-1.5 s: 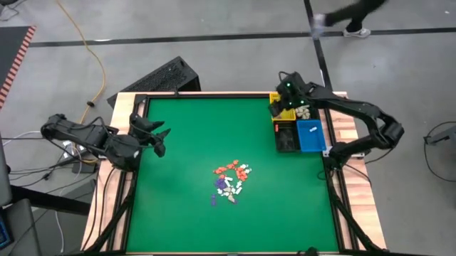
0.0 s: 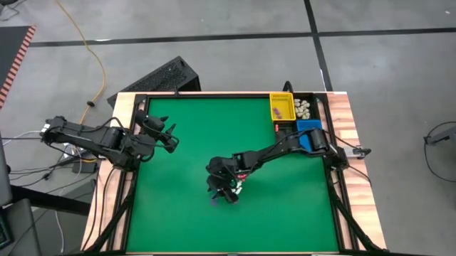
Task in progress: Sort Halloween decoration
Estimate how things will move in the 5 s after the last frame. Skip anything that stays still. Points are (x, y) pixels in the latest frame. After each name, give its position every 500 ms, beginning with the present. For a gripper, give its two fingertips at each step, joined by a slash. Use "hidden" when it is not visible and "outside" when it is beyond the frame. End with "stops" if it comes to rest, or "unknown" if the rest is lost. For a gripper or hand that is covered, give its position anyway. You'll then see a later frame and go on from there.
purple decoration: (213, 197) (213, 199) (212, 202) (212, 198) hidden hidden hidden (286, 112) stops
robot's right gripper: (213, 199)/(209, 192) (218, 204)/(212, 198) (216, 202)/(213, 197) (213, 196)/(211, 194) (217, 166)/(216, 165) (262, 107)/(263, 106) (278, 104)/(280, 101) (263, 109)/(267, 105) (234, 172)/(233, 164) (220, 179)/(220, 172) (219, 184)/(217, 177)

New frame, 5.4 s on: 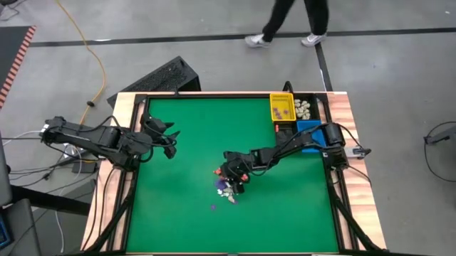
robot's right gripper: (221, 182)/(219, 176) (221, 182)/(220, 177) (221, 182)/(220, 177) (221, 182)/(219, 177) (220, 182)/(219, 178) (221, 181)/(220, 180) (217, 177)/(217, 176) (215, 189)/(211, 180) (219, 187)/(217, 181) (218, 184)/(218, 184) (214, 177)/(214, 177)

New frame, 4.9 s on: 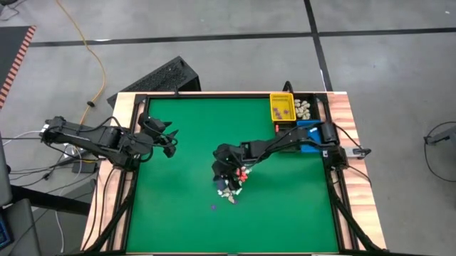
purple decoration: (217, 182) hidden (238, 142) (237, 150) (237, 150) hidden hidden (243, 148) stops
robot's right gripper: (214, 180)/(214, 180) (223, 159)/(223, 159) (240, 146)/(240, 146) (238, 149)/(239, 146) (236, 152)/(236, 147) (231, 156)/(231, 149) (232, 151)/(232, 150) (233, 134)/(233, 133) (271, 101)/(271, 101) (279, 101)/(281, 100) (249, 120)/(250, 117)

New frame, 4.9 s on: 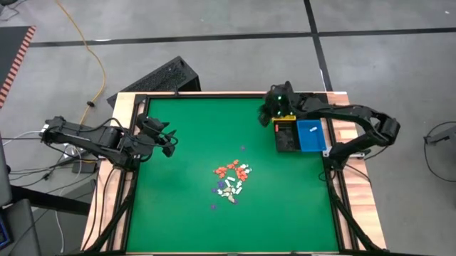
robot's left gripper: (170, 123)/(176, 129) (170, 123)/(176, 129) (170, 122)/(176, 129) (163, 132)/(168, 140) (162, 141)/(163, 149) (164, 155)/(162, 164) (168, 159)/(166, 168) (171, 151)/(170, 160) (171, 141)/(171, 149) (179, 149)/(178, 156) (176, 139)/(178, 146)
robot's right gripper: (256, 111)/(259, 108) (240, 147)/(241, 142) (233, 146)/(234, 142) (237, 134)/(238, 129) (256, 124)/(257, 119) (272, 124)/(273, 119) (269, 138)/(270, 133) (261, 139)/(262, 134) (258, 135)/(259, 131) (254, 145)/(255, 141) (244, 144)/(246, 139)

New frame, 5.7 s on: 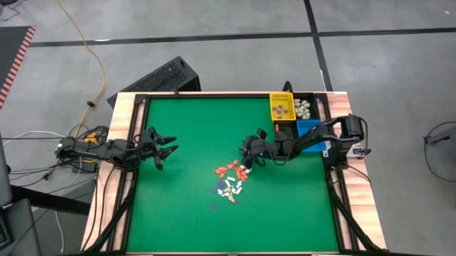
purple decoration: (243, 149) (243, 149) hidden hidden hidden (285, 107) stops
orange decoration: (235, 162) (235, 162) (235, 162) (235, 162) (235, 162) (235, 162) (235, 162) (235, 162) (235, 161) (234, 158) (241, 143)
robot's right gripper: (238, 149)/(242, 142) (240, 150)/(244, 144) (241, 144)/(241, 144) (277, 107)/(277, 107) (281, 104)/(287, 102) (248, 130)/(251, 124) (231, 162)/(231, 154) (234, 164)/(234, 156) (235, 163)/(236, 158) (235, 159)/(235, 159) (240, 143)/(240, 142)

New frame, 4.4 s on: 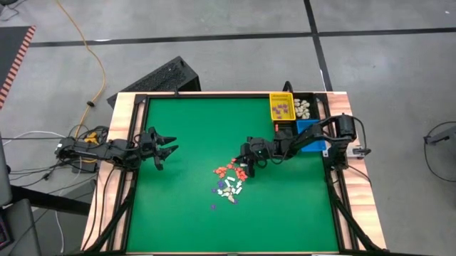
orange decoration: (234, 161) (234, 147) (269, 127) (281, 128) hidden (284, 134) (284, 134) (284, 134) (284, 134) (284, 134) hidden
orange decoration: (230, 166) (230, 166) (230, 166) (230, 166) (230, 166) (230, 166) hidden (231, 166) (231, 161) (233, 154) hidden
robot's right gripper: (235, 160)/(235, 160) (236, 147)/(237, 147) (271, 128)/(271, 128) (283, 129)/(287, 128) (270, 132)/(276, 128) (236, 148)/(239, 141) (225, 166)/(227, 159) (230, 169)/(231, 161) (232, 163)/(232, 162) (235, 149)/(235, 149) (279, 126)/(280, 126)

